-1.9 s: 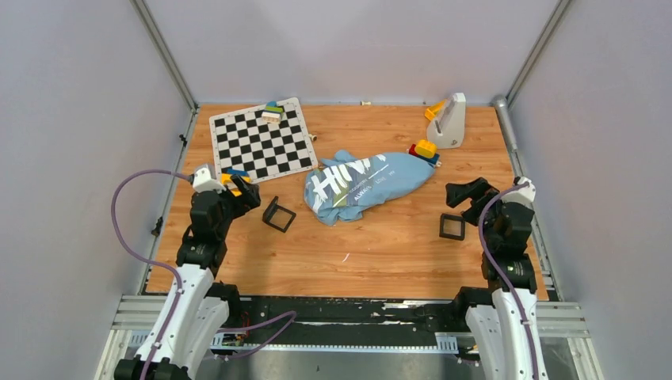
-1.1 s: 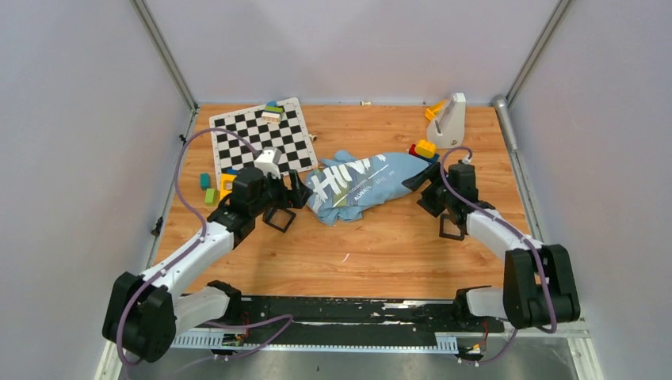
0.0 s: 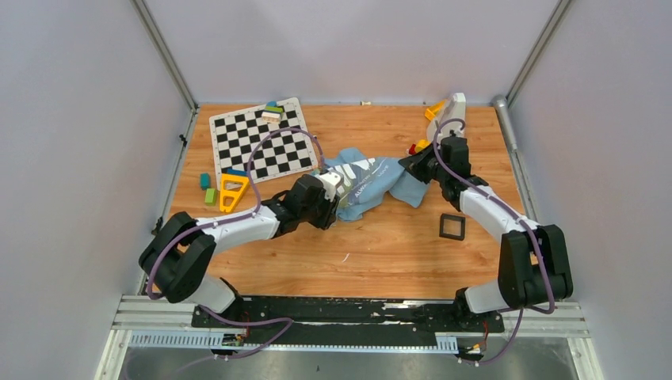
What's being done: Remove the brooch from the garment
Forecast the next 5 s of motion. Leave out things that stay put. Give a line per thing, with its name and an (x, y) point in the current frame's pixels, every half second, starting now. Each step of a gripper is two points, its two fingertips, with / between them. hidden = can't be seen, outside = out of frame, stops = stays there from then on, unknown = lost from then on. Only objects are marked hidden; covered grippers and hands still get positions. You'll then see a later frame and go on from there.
blue printed T-shirt: (370, 184) (370, 183) (377, 177) (374, 178) (368, 172) (380, 178) (381, 210) (380, 219) stops
robot's left gripper: (328, 214)/(335, 219) (325, 218)/(325, 218) (322, 180)/(322, 180) (284, 150)/(284, 150) (282, 83)/(282, 83) (324, 165)/(324, 165) (355, 279)/(355, 279) (349, 232)/(365, 246) (308, 213)/(321, 215) (315, 210)/(324, 211) (320, 214)/(331, 216)
robot's right gripper: (401, 161)/(402, 162) (403, 162)/(404, 163) (429, 132)/(430, 133) (454, 126)/(455, 127) (442, 97)/(443, 98) (449, 116)/(449, 116) (424, 188)/(441, 203) (381, 206)/(400, 212) (346, 210)/(366, 213) (374, 219)/(375, 219) (373, 216)/(374, 216)

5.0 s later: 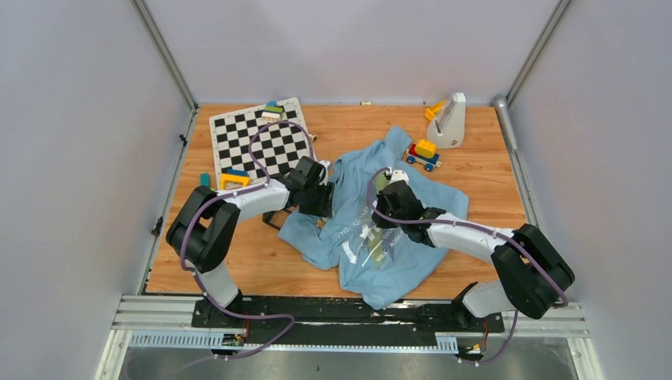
blue printed T-shirt: (379, 218) (379, 218) (379, 218) (373, 228) (374, 228) (378, 230) (375, 232) (374, 233) stops
small round brooch: (330, 214) (331, 214) (328, 203) (327, 193) (335, 181) (342, 173) (341, 173) (341, 173) (343, 174) (345, 177) (346, 194)
robot's left gripper: (319, 213)/(332, 216) (330, 214)/(330, 214) (325, 203)/(325, 203) (325, 196)/(325, 196) (330, 181)/(330, 181) (339, 174)/(339, 174) (337, 174)/(337, 174) (339, 175)/(339, 175) (340, 176)/(340, 176) (344, 181)/(344, 181) (346, 196)/(346, 196)
robot's right gripper: (373, 216)/(374, 216) (372, 214)/(373, 214) (375, 213)/(376, 213) (352, 226)/(353, 226) (346, 225)/(361, 221) (347, 186)/(353, 186) (345, 178)/(347, 179) (343, 177)/(345, 178) (342, 179)/(343, 179) (344, 183)/(345, 184) (346, 200)/(347, 200)

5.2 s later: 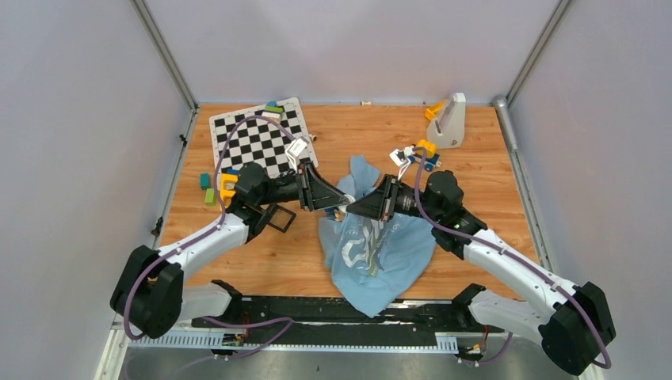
small round brooch: (346, 202) (346, 207) (345, 204) (332, 195) (315, 207) (309, 213) (302, 214) stops
robot's left gripper: (349, 197)/(349, 200) (349, 201)/(349, 202) (347, 205)/(347, 205) (331, 189)/(331, 189) (317, 201)/(317, 201) (311, 208)/(311, 208) (300, 207)/(300, 207) stops
robot's right gripper: (347, 207)/(348, 207) (349, 210)/(349, 210) (350, 209)/(351, 208) (348, 211)/(360, 206) (334, 219)/(337, 218) (338, 184)/(347, 184) (324, 215)/(342, 210) (339, 199)/(340, 199) (324, 192)/(341, 185) (326, 219)/(332, 214) (339, 200)/(339, 199)

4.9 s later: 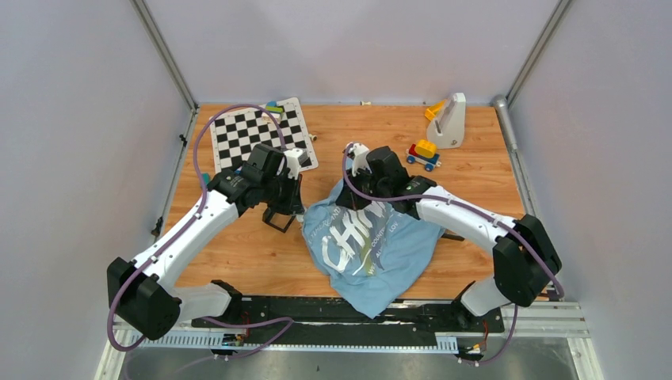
blue printed T-shirt: (372, 241) (373, 240) (371, 242) (375, 223) (380, 204) (378, 198) (374, 197) stops
small round brooch: (299, 217) (299, 218) (296, 220) (299, 220) (303, 220) (316, 216) (333, 211) stops
robot's left gripper: (303, 211)/(303, 211) (303, 212)/(303, 212) (300, 214)/(300, 214) (300, 214)/(300, 214) (304, 218)/(304, 218) (322, 210)/(322, 210) (335, 205)/(335, 205) stops
robot's right gripper: (337, 203)/(338, 202) (324, 198)/(341, 186) (330, 221)/(333, 218) (340, 192)/(341, 191) (366, 132)/(367, 132) (354, 167)/(369, 164) (342, 222)/(347, 214) (337, 215)/(340, 209) (337, 212)/(339, 208) (335, 209)/(336, 207) (336, 218)/(338, 211)

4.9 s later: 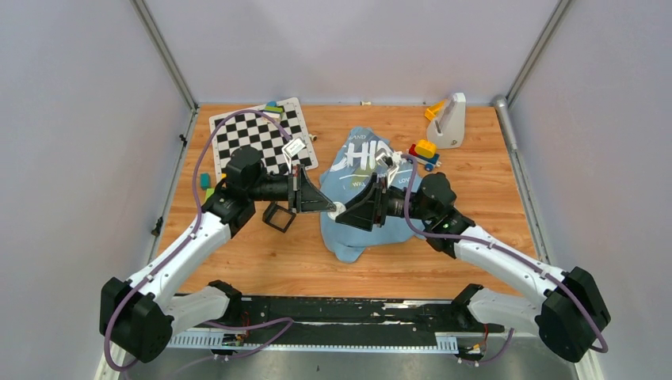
small round brooch: (336, 211) (336, 210) (334, 211) (332, 209) (327, 206) (319, 206) hidden hidden hidden hidden (284, 219)
robot's left gripper: (336, 207)/(336, 207) (336, 206)/(336, 206) (335, 208)/(335, 208) (332, 206)/(332, 206) (327, 202)/(327, 202) (315, 204)/(315, 204) (290, 208)/(290, 208) (284, 206)/(284, 206) (283, 209)/(283, 209) stops
robot's right gripper: (335, 217)/(337, 210) (337, 218)/(338, 214) (335, 214)/(336, 213) (333, 211)/(334, 210) (332, 204)/(334, 204) (345, 202)/(356, 201) (356, 204)/(371, 205) (364, 204)/(379, 204) stops

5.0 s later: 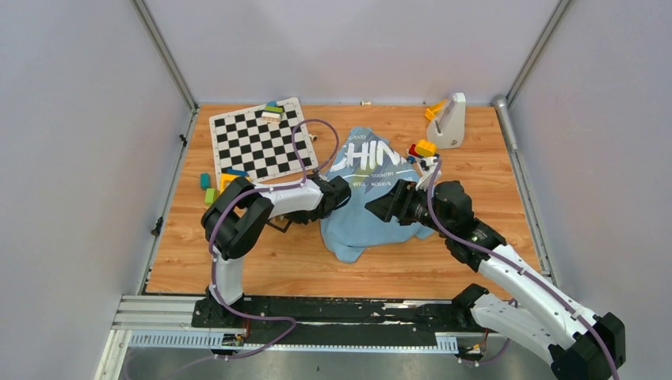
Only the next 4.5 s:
small round brooch: (284, 219) (282, 221) (282, 220) (282, 220) (282, 220) (279, 218) hidden hidden (262, 215) (262, 215)
black square display box: (278, 215) (280, 218) (280, 218) (280, 218) (280, 218) (278, 217) (277, 218) (271, 216) (262, 214) (261, 214)
robot's left gripper: (280, 212)/(283, 214) (284, 215)/(292, 220) (284, 207)/(290, 209) (269, 194)/(275, 194) (275, 200)/(278, 200) (281, 212)/(284, 212) (300, 223)/(305, 223) (297, 222)/(303, 222) (278, 211)/(288, 210) (315, 209)/(331, 210)
robot's right gripper: (367, 205)/(382, 206) (367, 206)/(382, 206) (366, 207)/(381, 207) (366, 207)/(381, 207) (367, 208)/(382, 208) (368, 207)/(382, 207) (367, 208)/(382, 208) (367, 208)/(382, 209) (370, 211)/(392, 216) (379, 205)/(403, 212)

